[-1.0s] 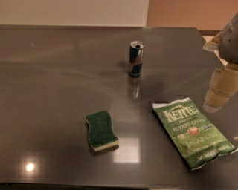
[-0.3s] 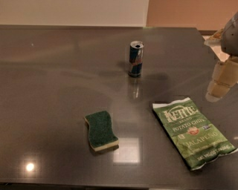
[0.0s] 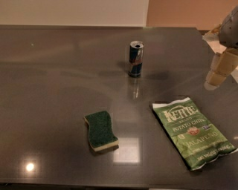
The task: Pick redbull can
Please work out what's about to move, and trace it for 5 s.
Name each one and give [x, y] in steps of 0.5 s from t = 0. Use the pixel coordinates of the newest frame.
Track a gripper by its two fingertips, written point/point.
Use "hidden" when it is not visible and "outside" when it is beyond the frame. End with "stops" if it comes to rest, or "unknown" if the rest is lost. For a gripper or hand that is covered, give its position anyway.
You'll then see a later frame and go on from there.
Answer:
Red Bull can: [136, 59] [136, 59] [136, 59] [136, 59] [136, 59] [136, 59] [136, 59] [136, 59] [136, 59] [135, 57] [135, 52]
robot gripper: [209, 87]/[204, 38] [201, 81]/[198, 36] [185, 81]/[186, 38] [168, 80]/[174, 39] [152, 76]/[164, 39] [143, 72]/[157, 39] [136, 69]/[150, 39] [132, 67]/[145, 40] [131, 61]/[138, 48] [131, 57]/[135, 49] [131, 52]/[135, 43]

